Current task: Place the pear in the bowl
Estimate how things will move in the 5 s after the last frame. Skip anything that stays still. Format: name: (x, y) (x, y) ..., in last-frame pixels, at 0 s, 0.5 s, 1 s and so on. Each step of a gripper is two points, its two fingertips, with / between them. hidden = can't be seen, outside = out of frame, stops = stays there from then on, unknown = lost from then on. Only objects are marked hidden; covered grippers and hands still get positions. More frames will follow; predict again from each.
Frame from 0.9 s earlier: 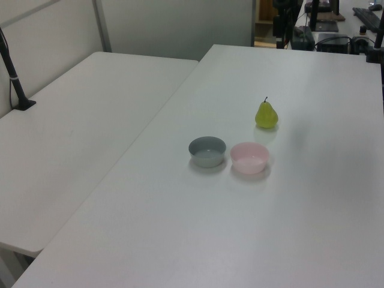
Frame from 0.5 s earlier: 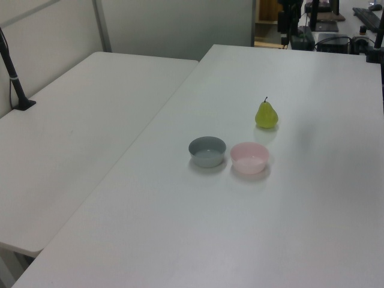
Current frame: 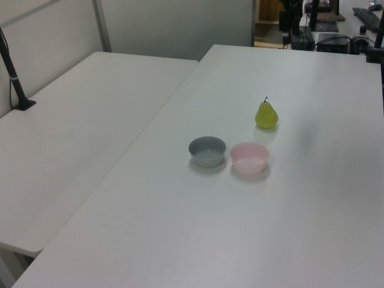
green pear: (266, 116) (266, 116) (266, 116) (266, 116) (266, 116) (266, 116) (268, 118) (269, 113) (272, 78) (265, 81) (253, 109)
gripper: (296, 35)/(287, 44) (296, 35)/(287, 44) (293, 42)/(286, 52) (289, 49)/(281, 59) (280, 70)/(274, 81) (268, 98)/(265, 111) (268, 114)/(266, 127) (268, 115)/(267, 126) (273, 78)/(270, 87) (265, 81)/(262, 91) (253, 106)/(251, 118)

